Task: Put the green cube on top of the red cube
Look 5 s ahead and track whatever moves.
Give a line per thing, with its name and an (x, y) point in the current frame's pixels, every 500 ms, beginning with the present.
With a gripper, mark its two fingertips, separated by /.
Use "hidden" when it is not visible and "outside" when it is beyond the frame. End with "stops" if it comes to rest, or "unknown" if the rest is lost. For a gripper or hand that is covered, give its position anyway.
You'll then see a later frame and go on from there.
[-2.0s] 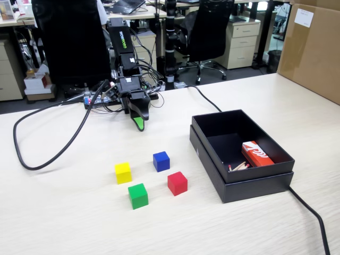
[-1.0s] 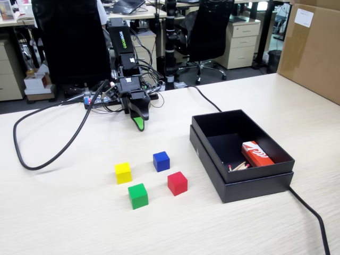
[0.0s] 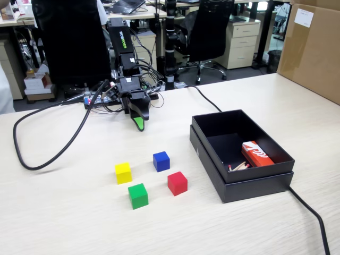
green cube: (138, 196) (138, 196) (138, 196) (138, 196) (138, 196) (138, 196) (138, 196) (137, 192) (149, 168) (171, 141) (178, 152)
black robot gripper: (146, 120)/(142, 130) (142, 120)/(139, 125) (141, 122)/(140, 122) (142, 152)/(141, 146) (140, 189)/(138, 173) (141, 195)/(138, 179) (142, 199)/(138, 183) (141, 199)/(137, 185) (153, 177)/(148, 166) (175, 149)/(168, 139) (182, 161)/(175, 150)

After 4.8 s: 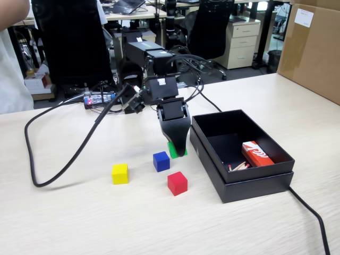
green cube: (177, 147) (179, 160) (178, 167) (179, 170) (179, 172) (178, 173) stops
black robot gripper: (181, 156)/(174, 145) (182, 169)/(176, 158) (182, 176)/(175, 164) (182, 178)/(175, 166) (177, 160)/(171, 153) (171, 137)/(166, 136) (164, 114)/(161, 120) (152, 121)/(149, 126) (146, 124)/(142, 131) (144, 120)/(142, 132) (144, 120)/(142, 132)

